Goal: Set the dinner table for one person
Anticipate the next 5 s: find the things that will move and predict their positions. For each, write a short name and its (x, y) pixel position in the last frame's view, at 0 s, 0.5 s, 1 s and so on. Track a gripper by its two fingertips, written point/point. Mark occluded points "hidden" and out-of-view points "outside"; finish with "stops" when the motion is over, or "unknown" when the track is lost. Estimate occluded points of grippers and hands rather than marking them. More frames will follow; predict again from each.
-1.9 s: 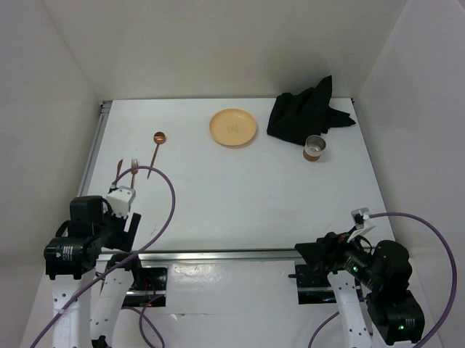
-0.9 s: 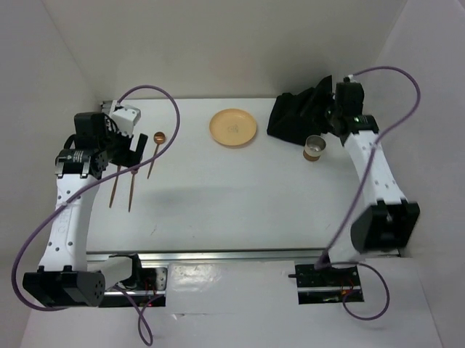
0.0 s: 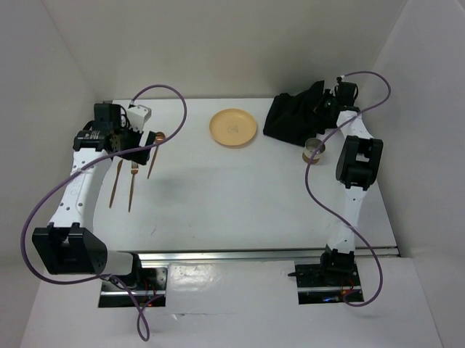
black cloth placemat: (299, 116) (316, 80) (229, 119) (230, 201) (239, 203) (239, 200) (239, 194) (239, 189) (236, 190) (233, 191) (232, 191)
robot's left gripper: (125, 148)/(149, 157) (124, 147)/(148, 157) (117, 145)/(143, 153) (128, 151)/(151, 162) (182, 193)/(191, 216) (182, 202)/(188, 222) (174, 178)/(184, 197) (180, 202)/(188, 222) (177, 203)/(185, 223) (173, 204)/(182, 224) (164, 193)/(178, 211)
robot's right gripper: (310, 108)/(310, 108) (310, 50)/(312, 50) (248, 67)/(249, 66) (257, 160)/(275, 167) (283, 177)/(306, 188) (287, 201)/(305, 211) (283, 208)/(302, 221) (282, 210)/(300, 224) (279, 212)/(296, 227) (277, 213)/(294, 227) (277, 203)/(296, 215)

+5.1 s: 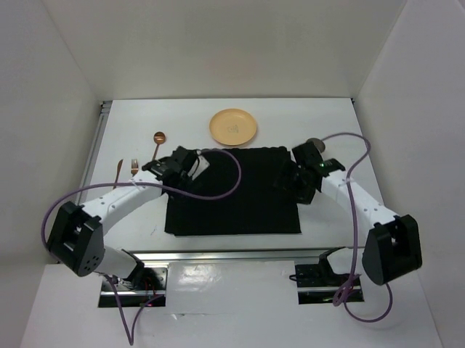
tan round plate: (233, 127) (233, 127) (233, 127) (231, 125) (227, 131) (232, 186) (232, 194) stops
metal cup: (313, 151) (313, 151) hidden hidden (313, 151) (313, 151) (313, 151) (313, 151) (313, 151) (308, 148) (289, 147)
robot's left gripper: (162, 180)/(179, 197) (140, 150)/(163, 159) (139, 153)/(163, 162) (135, 154)/(159, 162) (122, 156)/(147, 162) stops
robot's right gripper: (274, 190)/(294, 201) (247, 126)/(266, 133) (253, 127)/(263, 133) (251, 132)/(251, 132) (251, 132)/(251, 132) (257, 192)/(257, 192) (255, 191)/(257, 191) (266, 162)/(287, 169) (317, 148)/(332, 157) (325, 154)/(325, 154) (290, 142)/(290, 142)

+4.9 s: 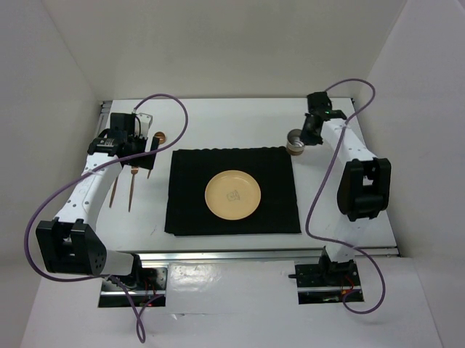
metal cup: (296, 142) (271, 158) stops
copper spoon: (155, 154) (155, 154) (155, 154) (155, 154) (156, 154) (157, 156) (154, 153) (159, 150) (163, 147) (166, 144) (178, 141)
robot's left gripper: (125, 158)/(149, 163) (125, 158)/(149, 164) (127, 159)/(151, 166) (140, 157)/(157, 165) (152, 152)/(164, 157) (158, 159)/(158, 159) (157, 162)/(157, 162) (158, 144)/(158, 144) (164, 147)/(164, 147) (164, 147)/(164, 147) (160, 147)/(168, 146)
robot's right gripper: (306, 143)/(307, 144) (280, 157)/(281, 157) (269, 157)/(291, 160) (276, 121)/(301, 127) (279, 127)/(304, 133) (282, 124)/(308, 130) (246, 137)/(270, 136) (182, 164)/(196, 159) (161, 167)/(169, 165) (159, 169)/(164, 169) (166, 168)/(166, 168)

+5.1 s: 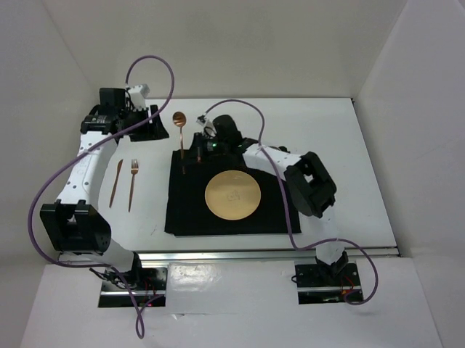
copper spoon: (182, 141) (240, 152) (270, 202) (274, 205) (272, 200) stops
robot's left gripper: (153, 136)/(168, 135) (126, 135)/(142, 131) (128, 136)/(144, 132) (128, 136)/(144, 133) (128, 137)/(144, 134) (127, 137)/(143, 134) (126, 137)/(142, 134) (112, 166)/(129, 169) (107, 182)/(120, 184) (108, 185)/(121, 185) (120, 172)/(132, 173)
robot's right gripper: (181, 163)/(181, 163) (243, 185)/(243, 185) (269, 223)/(269, 224) (270, 222)/(270, 223) (268, 217)/(268, 218) (269, 214)/(272, 218) (268, 214)/(276, 222) (285, 179)/(305, 190) (285, 181)/(306, 192) (281, 177)/(303, 186) (281, 179)/(302, 189)

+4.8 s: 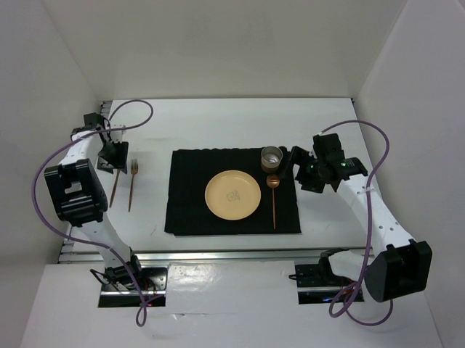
copper knife: (116, 183) (116, 183) (116, 183) (116, 183) (116, 183) (118, 180) (123, 156) (141, 139) (153, 133) stops
robot's left gripper: (114, 172)/(127, 172) (125, 176)/(136, 177) (116, 178)/(128, 179) (109, 189)/(121, 189) (115, 188)/(115, 188) (118, 185)/(118, 185) (122, 164)/(122, 164) (147, 140)/(147, 140) (154, 140)/(154, 140) stops
robot's right gripper: (279, 177)/(301, 187) (283, 185)/(304, 195) (285, 186)/(306, 196) (284, 187)/(306, 197) (285, 181)/(308, 191) (287, 178)/(310, 188) (275, 172)/(294, 179) (188, 161)/(207, 158) (149, 154)/(162, 151) (145, 151)/(155, 149) (146, 156)/(155, 154)

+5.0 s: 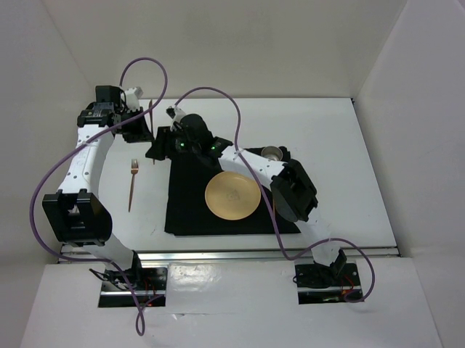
copper knife: (152, 132) (151, 131) (208, 135) (263, 166) (275, 204) (285, 200) stops
robot's left gripper: (153, 139)/(153, 139) (154, 139)/(154, 139) (133, 126)/(148, 124) (123, 131)/(137, 128) (126, 133)/(140, 129) stops
robot's right gripper: (146, 155)/(155, 154) (150, 159)/(150, 159) (181, 151)/(182, 151) (260, 192)/(261, 192) (272, 226)/(273, 226) (279, 213)/(279, 213) (280, 213)/(281, 214) (283, 217)/(287, 222) (287, 201)/(294, 206) (284, 202)/(291, 205) (285, 201)/(287, 201)

